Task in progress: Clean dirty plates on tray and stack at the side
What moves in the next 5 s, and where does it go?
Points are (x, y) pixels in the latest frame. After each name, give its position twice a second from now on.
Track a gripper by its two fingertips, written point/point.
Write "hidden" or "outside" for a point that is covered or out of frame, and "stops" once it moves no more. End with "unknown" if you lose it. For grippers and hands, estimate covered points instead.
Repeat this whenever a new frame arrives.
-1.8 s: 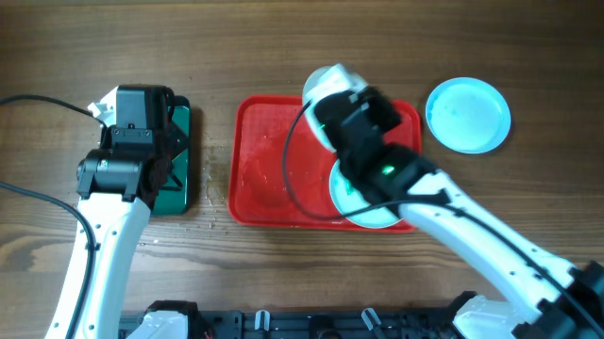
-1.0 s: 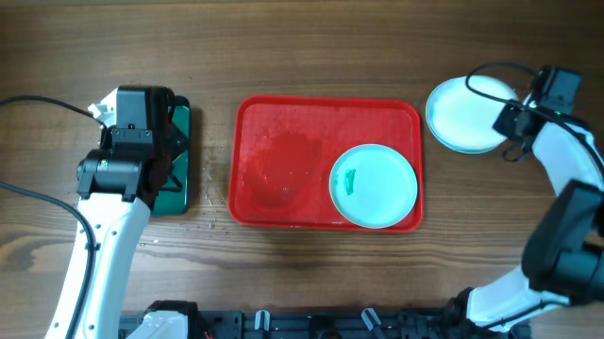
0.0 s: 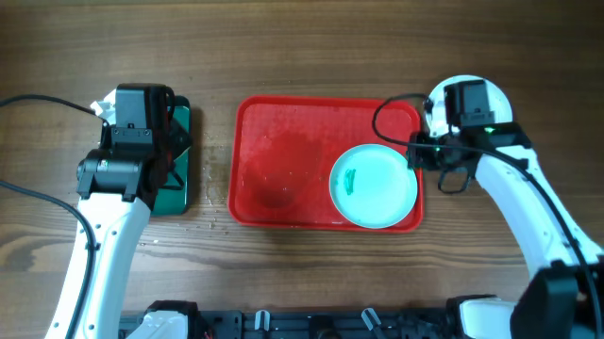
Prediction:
light teal plate: (373, 186) (372, 186) (367, 186) (350, 185) (324, 156) (323, 159) (327, 159) (327, 162) stops
green sponge: hidden hidden hidden hidden (205, 127) (299, 148) (321, 153) (313, 164) (318, 160) (322, 157) hidden
robot's left gripper: (162, 135)/(162, 135) (162, 135)/(162, 135) (162, 134)/(162, 134) (162, 134)/(163, 134) (202, 126)/(203, 126) (297, 144)/(297, 144) (321, 150)/(321, 150) (302, 158)/(302, 158) (298, 136)/(299, 136) (323, 151)/(323, 151) (286, 140)/(286, 140)
robot's right gripper: (408, 156)/(429, 158) (405, 182)/(420, 185) (401, 185)/(411, 186) (384, 187)/(391, 187) (363, 153)/(363, 153) (363, 157)/(363, 157) (366, 159)/(367, 159) (366, 163)/(366, 163) stops

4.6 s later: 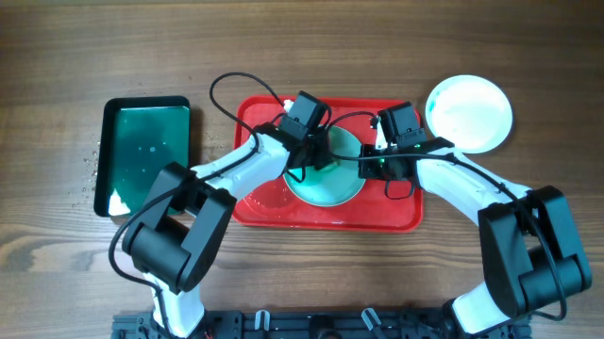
light teal plate: (325, 166) (321, 162) (318, 158) (310, 146) (298, 135) (303, 121) (334, 104) (364, 88) (482, 83) (467, 113) (467, 113)
green sponge: (323, 156) hidden hidden (150, 138) (145, 143) stops
robot's left gripper: (318, 151)/(318, 151) (278, 130)/(278, 130) (157, 122)/(157, 121) (126, 141)/(126, 141) (129, 141)/(129, 141) (129, 141)/(129, 141) (129, 142)/(129, 142) (129, 142)/(129, 142) (129, 142)/(129, 142) (129, 140)/(129, 140) (119, 136)/(119, 136)
robot's right gripper: (365, 165)/(365, 165) (363, 166)/(364, 166) (359, 153)/(359, 153) (374, 106)/(375, 106) (304, 101)/(304, 101) (291, 111)/(291, 110) (342, 87)/(342, 87) (413, 73)/(413, 73) (519, 102)/(520, 103) (484, 108)/(515, 126) (415, 87)/(462, 97)

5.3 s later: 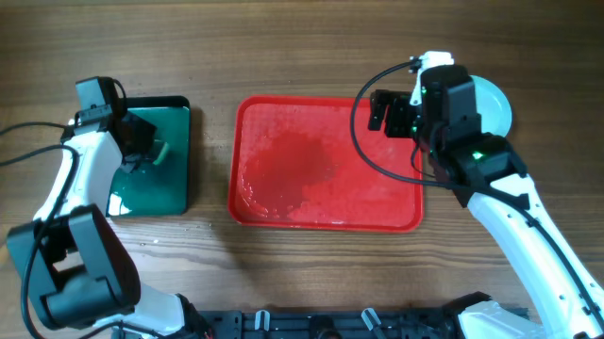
robot's left gripper: (142, 146)/(144, 143) (128, 146)/(145, 118) (105, 150)/(132, 107) (105, 150)/(132, 107) (105, 150)/(132, 107) (106, 150)/(132, 107) (106, 150)/(132, 107) (106, 150)/(132, 107) (106, 150)/(132, 107) (106, 152)/(133, 109) (175, 171)/(216, 153)
robot's right gripper: (373, 97)/(422, 99) (376, 99)/(427, 99) (449, 162)/(512, 160) (456, 171)/(519, 169) (459, 178)/(522, 179) (449, 169)/(500, 170) (437, 167)/(485, 164) (428, 174)/(479, 170) stops

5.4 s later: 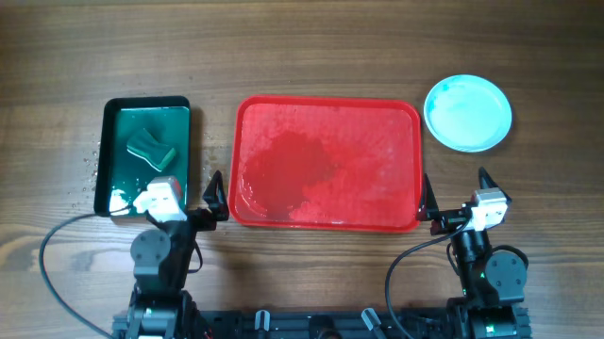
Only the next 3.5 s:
robot's left gripper: (173, 177)/(217, 173) (164, 180)/(211, 178) (167, 179)/(216, 180) (154, 179)/(206, 178) (149, 180)/(201, 177) stops

